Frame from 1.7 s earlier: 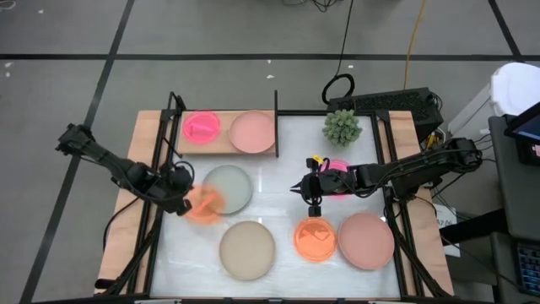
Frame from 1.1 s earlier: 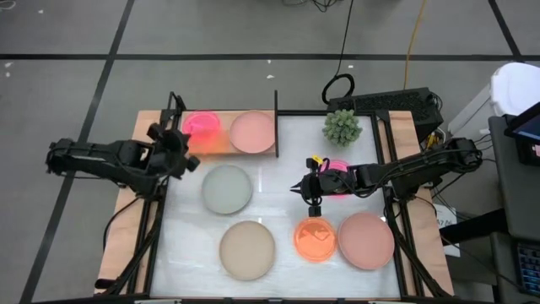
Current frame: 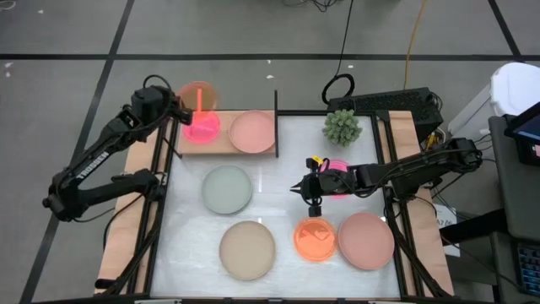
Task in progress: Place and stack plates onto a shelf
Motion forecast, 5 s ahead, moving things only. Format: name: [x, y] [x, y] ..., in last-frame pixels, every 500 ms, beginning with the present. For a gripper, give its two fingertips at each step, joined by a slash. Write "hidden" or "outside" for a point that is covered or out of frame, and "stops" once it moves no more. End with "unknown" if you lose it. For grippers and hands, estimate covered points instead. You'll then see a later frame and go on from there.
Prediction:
translucent orange plate: [197, 101] [200, 103] [203, 106] [205, 107] [206, 107] [202, 110] [203, 114] [201, 115] [201, 119] [202, 126] [204, 127]
robot's left gripper: [178, 98]/[178, 98] [190, 104]/[191, 104] [196, 113]/[197, 113] [189, 121]/[189, 120] [192, 124]/[193, 124] [194, 128]/[194, 128] [194, 132]/[195, 131] [191, 132]/[191, 132] stops

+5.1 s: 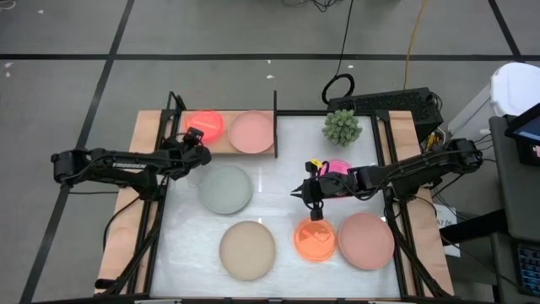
robot's left gripper: [192, 136]/[193, 134] [190, 136]/[192, 134] [201, 134]/[204, 134] [214, 136]/[217, 137] [225, 164]/[226, 166] [226, 188]/[227, 192] [234, 195]/[235, 199] [242, 195]/[242, 199] stops
robot's right gripper: [290, 194]/[290, 192] [291, 194]/[290, 192] [291, 194]/[290, 192] [291, 193]/[290, 192] [291, 194]/[291, 193] [306, 213]/[306, 212] [331, 237]/[332, 234] [344, 253]/[347, 247] [346, 257]/[349, 252] [349, 257]/[350, 254] [356, 252]/[356, 252]

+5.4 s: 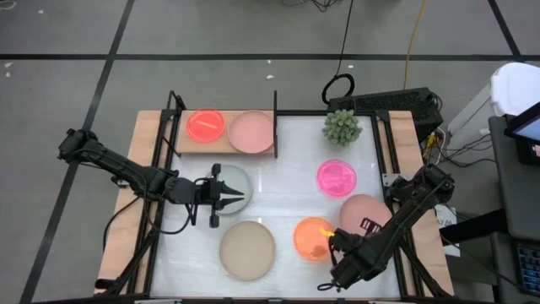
large pale pink plate: [366, 221] [338, 198] [309, 171] [285, 152] [265, 139] [245, 127] [239, 124] [243, 127] [247, 131] [250, 132] [251, 131]
robot's right gripper: [357, 245]/[357, 245] [339, 226]/[339, 226] [318, 199]/[318, 199] [297, 175]/[297, 175] [271, 151]/[271, 151] [255, 141]/[254, 141] [252, 144]/[252, 144] [255, 147]/[255, 147] [260, 150]/[260, 150] stops

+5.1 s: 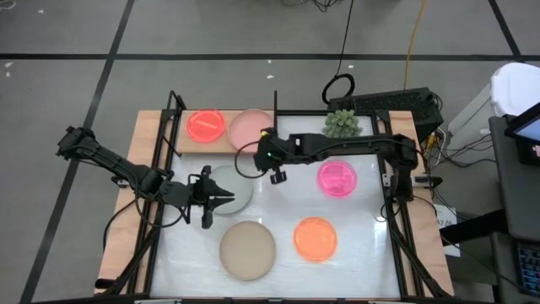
translucent orange plate: [315, 239] [315, 239] [315, 239] [315, 239] [316, 240] [318, 240] [319, 239] [316, 233] [300, 226] [283, 219] [275, 213]
robot's left gripper: [234, 196]/[234, 200] [230, 203]/[230, 207] [224, 215]/[223, 219] [224, 215]/[223, 219] [228, 219]/[228, 223] [230, 218]/[230, 222] [231, 218]/[231, 221] [232, 214]/[232, 218] [236, 216]/[236, 220] [244, 206]/[243, 222] [255, 214]/[252, 224]
robot's right gripper: [260, 157]/[260, 154] [277, 188]/[277, 185] [285, 232]/[284, 228] [309, 263]/[309, 257] [321, 273]/[321, 265] [324, 261]/[324, 258] [324, 260]/[324, 259] [323, 254]/[323, 254] [309, 246]/[309, 246] [292, 236]/[292, 236] [287, 232]/[287, 232]

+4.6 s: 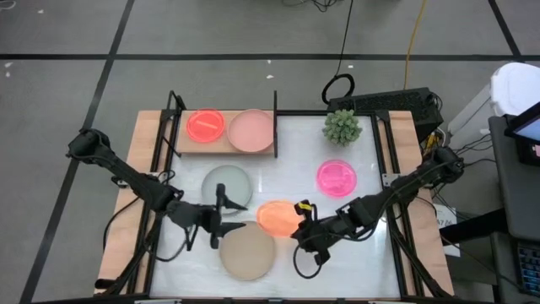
translucent orange plate: [279, 218] [275, 213] [273, 211] [271, 208] [269, 205] [248, 177] [222, 143] [208, 127] stops
robot's left gripper: [248, 210]/[246, 224] [255, 214]/[253, 223] [256, 219]/[254, 224] [256, 225]/[255, 225] [255, 223]/[254, 223] [240, 203]/[240, 204] [222, 161]/[222, 161] [210, 136]/[210, 137] [209, 134]/[209, 135] [212, 134]/[212, 135] [211, 131]/[215, 137]
robot's right gripper: [291, 236]/[291, 236] [286, 231]/[286, 231] [283, 229]/[283, 229] [283, 229]/[283, 229] [278, 222]/[276, 211] [291, 224]/[290, 208] [296, 222]/[295, 207] stops

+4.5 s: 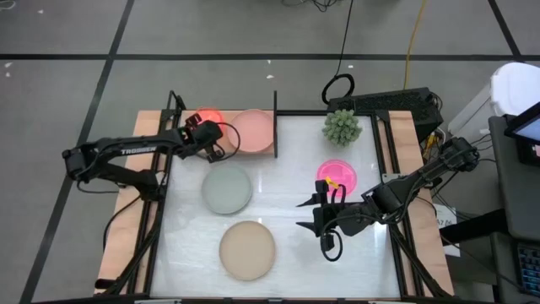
translucent hot pink plate: [336, 178] [336, 178] [336, 178] [336, 178] [336, 178] [336, 178] [333, 177] [325, 179] [304, 176] [299, 178] [294, 182]
robot's left gripper: [212, 134]/[212, 135] [211, 131]/[215, 137] [213, 141]/[217, 148] [215, 155]/[220, 162] [223, 163]/[227, 171] [225, 165]/[228, 173] [226, 165]/[229, 173] [227, 164]/[231, 172] [231, 168]/[234, 177] [231, 175]/[234, 183] [233, 184]/[235, 193]
robot's right gripper: [296, 223]/[295, 208] [296, 223]/[295, 208] [304, 218]/[304, 204] [317, 208]/[319, 196] [330, 201]/[332, 190] [332, 197]/[333, 192] [333, 194]/[333, 194] [325, 196]/[325, 196] [306, 194]/[306, 194] [301, 194]/[301, 194] [298, 198]/[298, 198]

